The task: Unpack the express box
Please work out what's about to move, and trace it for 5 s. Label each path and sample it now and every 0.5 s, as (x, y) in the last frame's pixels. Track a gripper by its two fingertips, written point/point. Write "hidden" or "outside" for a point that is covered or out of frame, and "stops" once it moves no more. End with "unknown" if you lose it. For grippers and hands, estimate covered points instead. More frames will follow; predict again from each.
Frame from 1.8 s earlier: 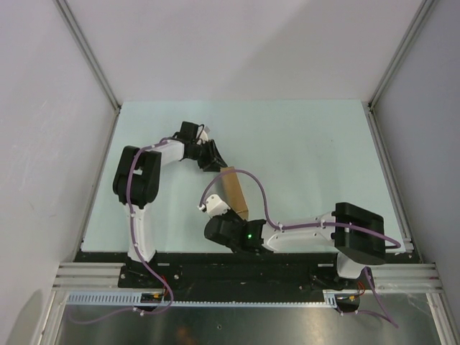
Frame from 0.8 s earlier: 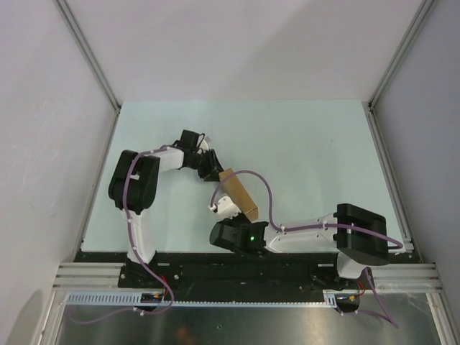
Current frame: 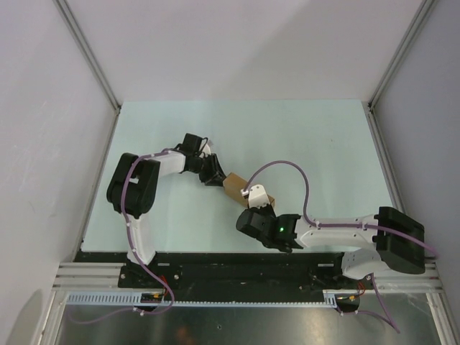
yellow utility knife: hidden hidden hidden hidden hidden (295, 190) (295, 183) (291, 174) (285, 168) stops
robot's left gripper: (224, 185)/(229, 182) (224, 186)/(229, 184) (216, 162)/(229, 158) (243, 161)/(256, 165) (250, 175)/(263, 184) (254, 174)/(266, 191) (251, 181)/(259, 194) (251, 181)/(258, 190) stops
robot's right gripper: (260, 213)/(262, 212) (270, 211)/(272, 211) (278, 206)/(280, 206) (279, 196)/(281, 197) (280, 189)/(282, 189) (292, 188)/(294, 188) (297, 184)/(299, 185) (288, 167)/(290, 167) (281, 162)/(283, 162) stops

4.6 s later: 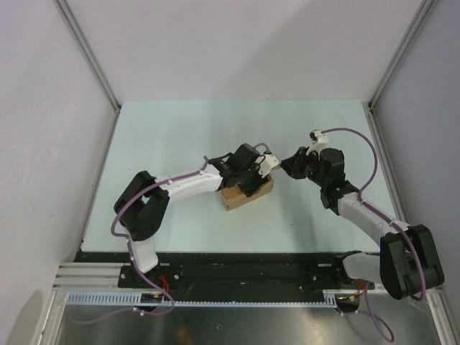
yellow utility knife: (283, 166) (282, 166) (281, 166) (281, 169) (283, 173) (282, 165) (277, 160) (276, 159) (275, 161) (274, 164) (277, 167)
robot's right gripper: (281, 162)/(282, 162) (279, 163)/(280, 162) (278, 162)/(280, 162) (278, 164)/(279, 163) (281, 175)/(282, 175) (279, 162)/(281, 162) (274, 156)/(276, 155) (273, 157)/(275, 157) (272, 158)/(273, 158) (273, 162)/(274, 161) (275, 165)/(276, 165)

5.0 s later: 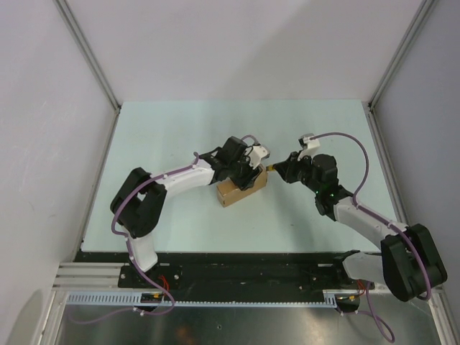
brown cardboard box: (241, 186) (241, 185) (241, 185) (241, 185) (240, 184) (237, 181) (234, 179) (234, 179) (234, 179) (236, 178) (239, 176)
yellow utility knife: (277, 167) (280, 186) (280, 186) (278, 186) (270, 183) (259, 167) (250, 156) (267, 142) (236, 182) hidden hidden
robot's left gripper: (245, 176)/(252, 185) (244, 174)/(251, 182) (238, 172)/(251, 185) (223, 152)/(240, 160) (216, 175)/(225, 176) (219, 197)/(223, 197) (222, 194)/(230, 194) (206, 142)/(227, 146) (215, 136)/(234, 135) (228, 143)/(244, 143) (229, 155)/(242, 156)
robot's right gripper: (275, 165)/(277, 165) (279, 184)/(280, 183) (279, 184)/(281, 183) (278, 184)/(279, 183) (269, 179)/(271, 179) (258, 164)/(260, 164) (246, 156)/(247, 156) (268, 139)/(269, 139) (232, 182)/(234, 181) (226, 195)/(228, 193) (237, 187)/(239, 186)

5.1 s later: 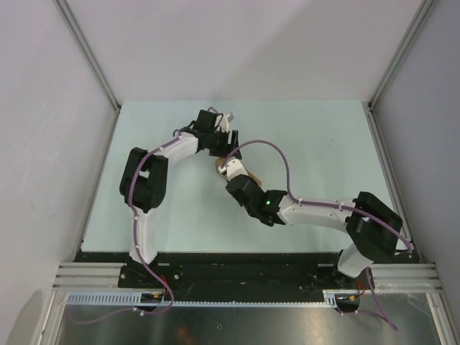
yellow utility knife: hidden hidden (272, 174) (272, 171) (280, 171) (282, 170) (279, 159) (276, 153) (275, 151) (276, 149) (277, 145)
robot's left gripper: (228, 156)/(241, 158) (225, 157)/(238, 159) (232, 162)/(244, 165) (237, 159)/(253, 168) (240, 157)/(256, 174) (240, 160)/(253, 175) (243, 164)/(252, 174) stops
robot's right gripper: (241, 187)/(243, 186) (264, 180)/(266, 180) (269, 173)/(271, 173) (270, 170)/(272, 170) (280, 168)/(282, 168) (282, 168)/(284, 168) (280, 156)/(282, 156) (278, 147)/(279, 147) (273, 149)/(275, 150) (278, 146)/(279, 147) (277, 143)/(278, 143)

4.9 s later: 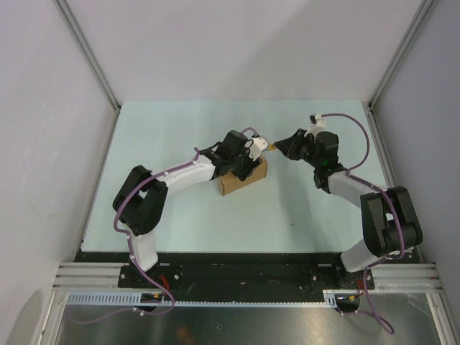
brown cardboard box: (243, 175) (243, 175) (243, 175) (243, 175) (243, 175) (243, 175) (242, 175) (242, 176) (243, 179) (242, 182) (237, 185)
yellow utility knife: (277, 145) (275, 147) (273, 148) (272, 150) (274, 153) (279, 152) (276, 146) (268, 150) (268, 160) (264, 171) (255, 179)
robot's left gripper: (243, 165)/(251, 174) (243, 165)/(251, 174) (243, 165)/(251, 174) (242, 164)/(250, 173) (242, 164)/(249, 172) (242, 163)/(249, 172) (240, 163)/(250, 175) (231, 156)/(245, 171) (227, 198)/(235, 204) (221, 199)/(230, 201) (205, 178)/(213, 177)
robot's right gripper: (277, 143)/(278, 143) (275, 146)/(276, 146) (273, 146)/(275, 146) (270, 147)/(272, 147) (274, 152)/(275, 152) (280, 149)/(282, 149) (275, 143)/(276, 143) (260, 147)/(261, 148) (265, 160)/(267, 161) (265, 172)/(266, 173) (259, 180)/(261, 181)

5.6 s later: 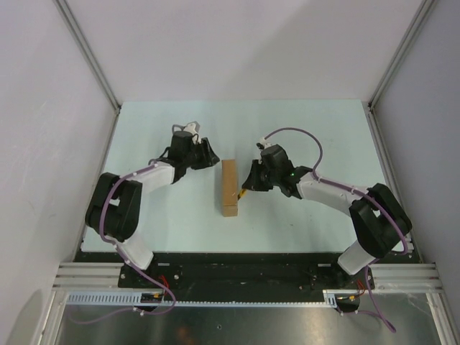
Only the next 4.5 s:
yellow utility knife: (245, 188) (256, 179) (249, 193) (237, 197) (233, 198) stops
robot's left gripper: (208, 161)/(218, 159) (208, 153)/(224, 152) (223, 170)/(237, 171) (226, 177)/(236, 179) stops
robot's right gripper: (245, 186)/(247, 186) (256, 174)/(258, 173) (246, 195)/(246, 193) (231, 199)/(231, 197) (228, 199)/(229, 197) stops

